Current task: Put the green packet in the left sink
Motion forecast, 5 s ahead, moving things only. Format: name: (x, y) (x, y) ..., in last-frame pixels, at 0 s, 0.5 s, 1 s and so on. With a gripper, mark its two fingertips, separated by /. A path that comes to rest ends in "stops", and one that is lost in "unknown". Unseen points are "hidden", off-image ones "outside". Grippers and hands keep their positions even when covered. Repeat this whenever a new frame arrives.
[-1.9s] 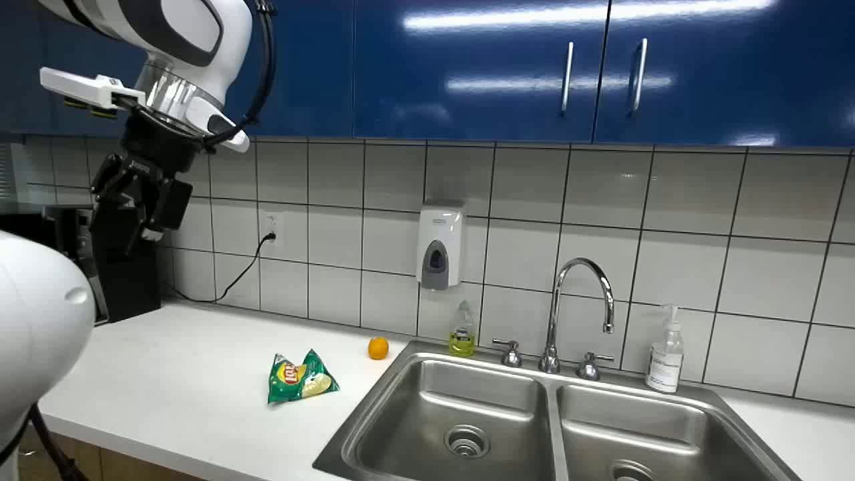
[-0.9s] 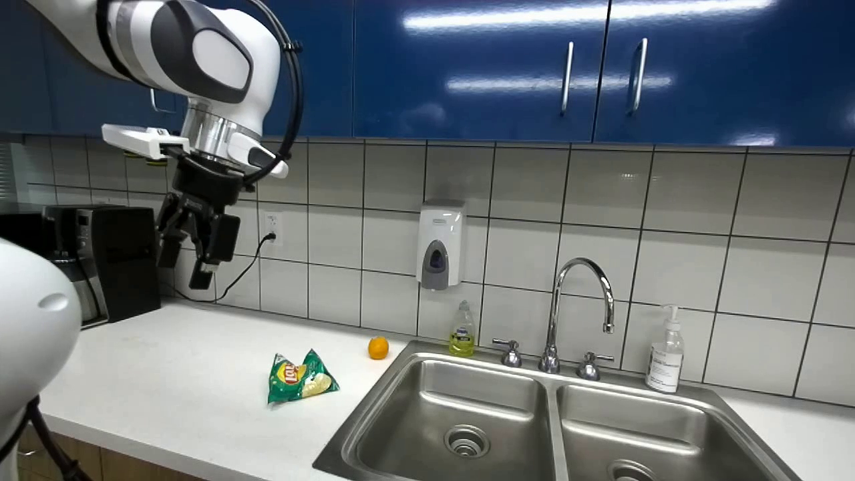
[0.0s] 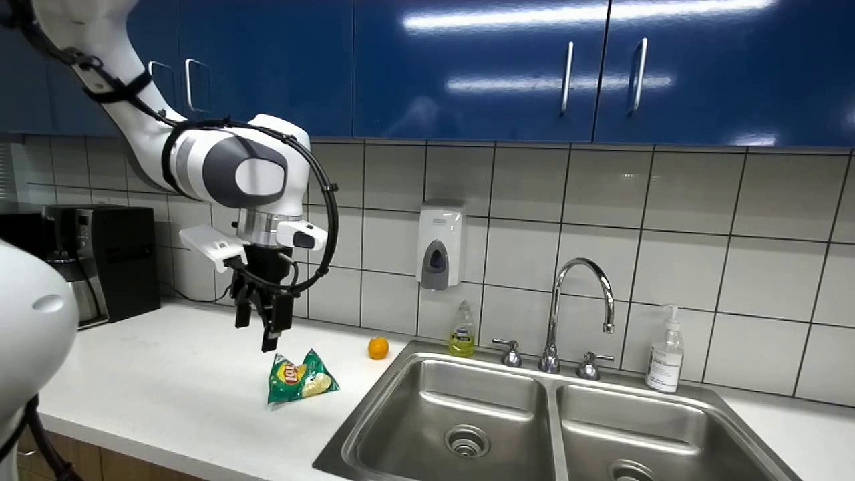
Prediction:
gripper: (270, 349)/(242, 328) (294, 359)/(268, 339) (301, 364)/(277, 346) (302, 363)/(283, 346) (305, 365)/(289, 348) (305, 370)/(291, 353) (311, 374)/(298, 357) (310, 378)/(297, 362) (310, 380)/(298, 366) (305, 380)/(301, 375) (305, 374)/(305, 373)

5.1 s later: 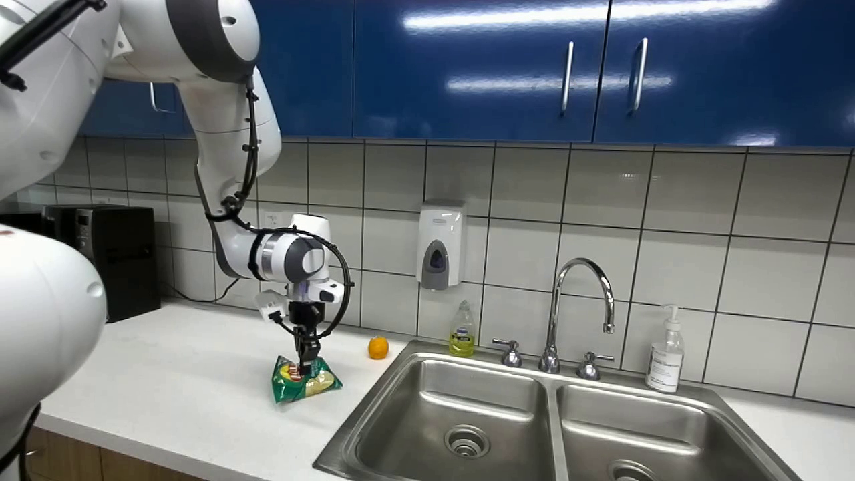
green chip packet: (303, 379) (308, 371) (312, 363) (319, 357) (339, 355) (375, 361) (404, 369) (425, 381) (440, 393) stops
gripper: (305, 374)/(305, 373) (306, 370)/(306, 370) (313, 356)/(313, 356) (318, 348)/(318, 348) (341, 348)/(341, 347) (377, 353)/(377, 353) (406, 362)/(406, 361) (426, 374)/(426, 373) (441, 386)/(441, 386) stops

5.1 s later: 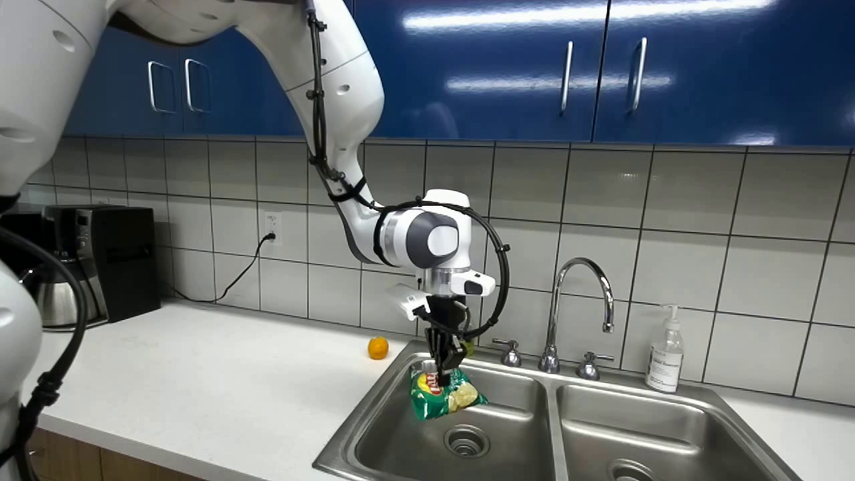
green chip packet: (445, 394) (440, 412) (438, 433) (443, 441) (448, 448) (451, 453) stops
gripper: (444, 386)/(444, 386) (441, 402)/(440, 402) (435, 427)/(435, 426) (442, 432)/(442, 432) (449, 439)/(449, 439) (450, 448)/(449, 448) (452, 452)/(449, 450) (460, 449)/(443, 438) (466, 422)/(443, 407) (458, 402)/(431, 388) (425, 395)/(391, 383)

